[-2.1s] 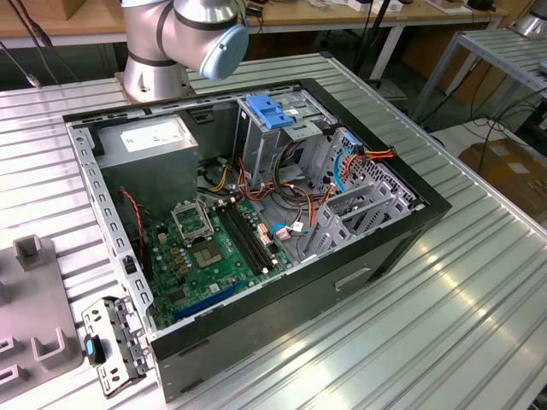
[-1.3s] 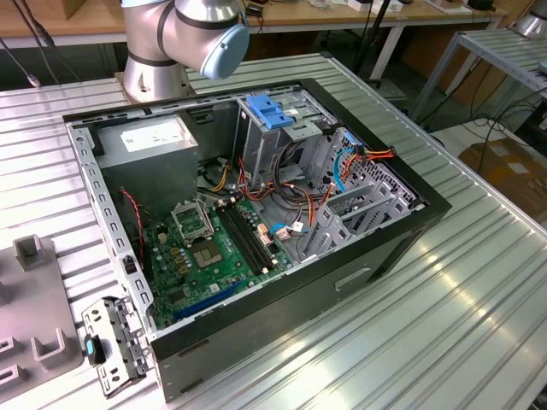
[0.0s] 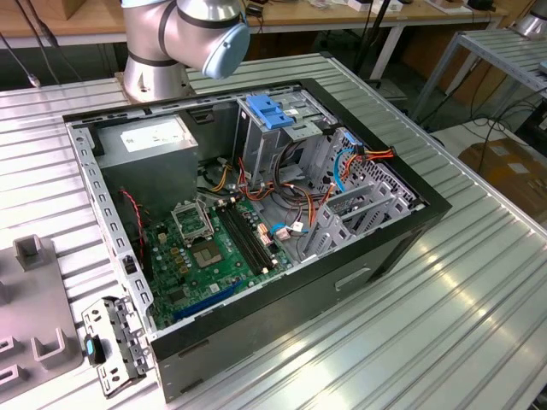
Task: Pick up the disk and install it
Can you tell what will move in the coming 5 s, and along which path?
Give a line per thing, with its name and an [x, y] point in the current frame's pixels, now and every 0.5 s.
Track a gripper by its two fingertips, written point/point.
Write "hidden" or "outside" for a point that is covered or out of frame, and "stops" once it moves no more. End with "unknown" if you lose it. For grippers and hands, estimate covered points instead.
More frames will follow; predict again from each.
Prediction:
hard disk in blue caddy: hidden hidden [2, 153] [6, 142] [9, 131] [11, 119] [14, 108] [18, 96] [22, 93] [25, 91] [29, 89]

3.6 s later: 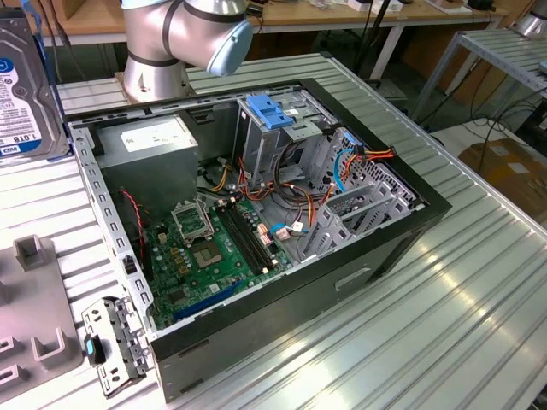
hard disk in blue caddy: [19, 94] [22, 92] [26, 90] [30, 89] [34, 87] [43, 86] [51, 84] [60, 83] [70, 82] [77, 81] [83, 80]
gripper: outside outside outside outside outside outside [0, 55]/[4, 71] [14, 54]/[18, 70] [25, 53]/[30, 69] [40, 52]/[45, 67] [45, 51]/[51, 67]

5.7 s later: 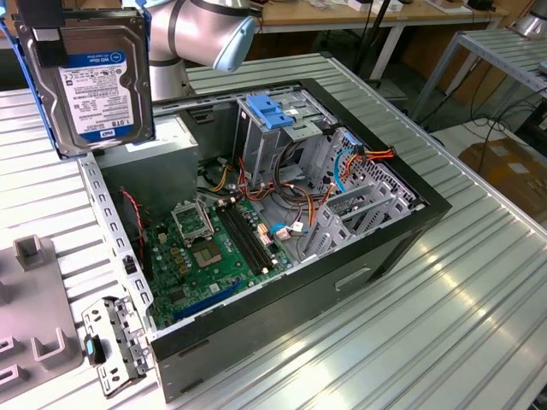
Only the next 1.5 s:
hard disk in blue caddy: [91, 79] [96, 79] [101, 78] [103, 78]
gripper: [51, 51]/[57, 66] [57, 50]/[63, 65] [64, 50]/[71, 65] [66, 50]/[73, 64]

